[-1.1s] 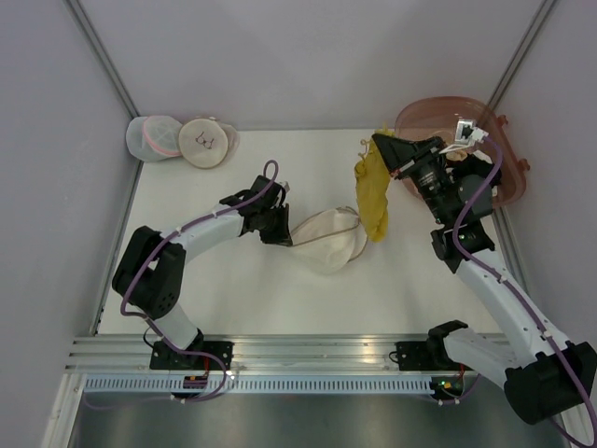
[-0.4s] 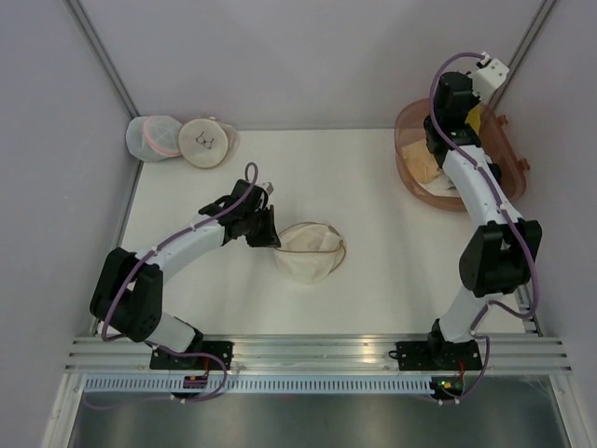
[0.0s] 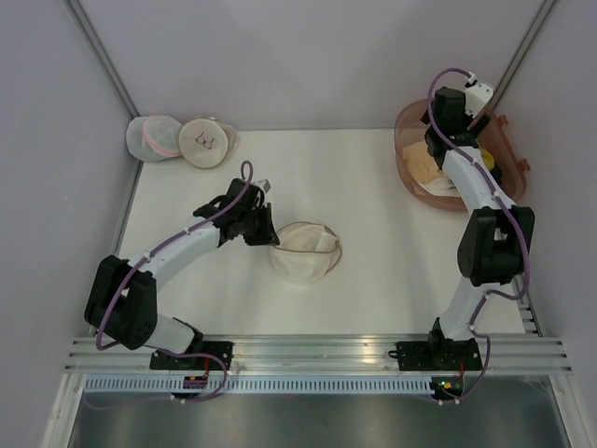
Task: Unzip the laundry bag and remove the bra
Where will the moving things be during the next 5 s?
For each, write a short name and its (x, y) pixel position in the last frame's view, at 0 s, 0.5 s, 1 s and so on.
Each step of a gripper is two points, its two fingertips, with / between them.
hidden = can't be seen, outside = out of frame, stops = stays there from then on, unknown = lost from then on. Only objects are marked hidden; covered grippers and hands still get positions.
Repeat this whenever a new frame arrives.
cream mesh laundry bag with round lid: (306, 252) (285, 246) (283, 192) (311, 245) (311, 254) (311, 253) (309, 252) (298, 249) (291, 249) stops
left gripper: (278, 245)/(280, 243) (270, 226)/(272, 224) (295, 159)/(297, 155) (283, 235)/(285, 233) (274, 251)/(276, 249) (274, 248)/(276, 245) (276, 243)/(278, 241) (281, 235)/(283, 232) (282, 227)/(270, 206) (278, 225)/(257, 186) (282, 221)/(265, 184)
right gripper: (423, 120)/(489, 118) (367, 183)/(387, 192) (367, 198)/(386, 206) (365, 203)/(383, 210) (364, 238)/(378, 244) (365, 243)/(372, 247) (364, 241)/(366, 246) (321, 229)/(324, 235) (290, 233)/(297, 243) (274, 246)/(287, 257) (267, 263)/(289, 270)

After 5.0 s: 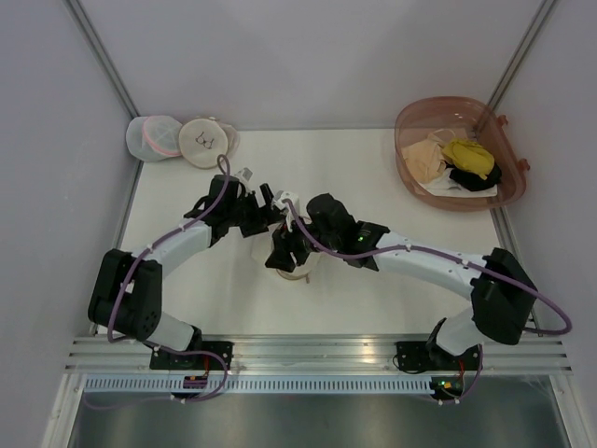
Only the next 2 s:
cream mesh laundry bag with round lid: (288, 250) (292, 248) (296, 252) (301, 258) (303, 260)
left gripper: (283, 220)/(266, 184) (293, 231)/(275, 192) (293, 244)/(278, 204) (302, 247)/(286, 206) (307, 246)/(290, 204)
right gripper: (267, 265)/(290, 272) (314, 231)/(329, 249) (356, 230)/(362, 243) (354, 222)/(362, 236) (350, 219)/(361, 234)

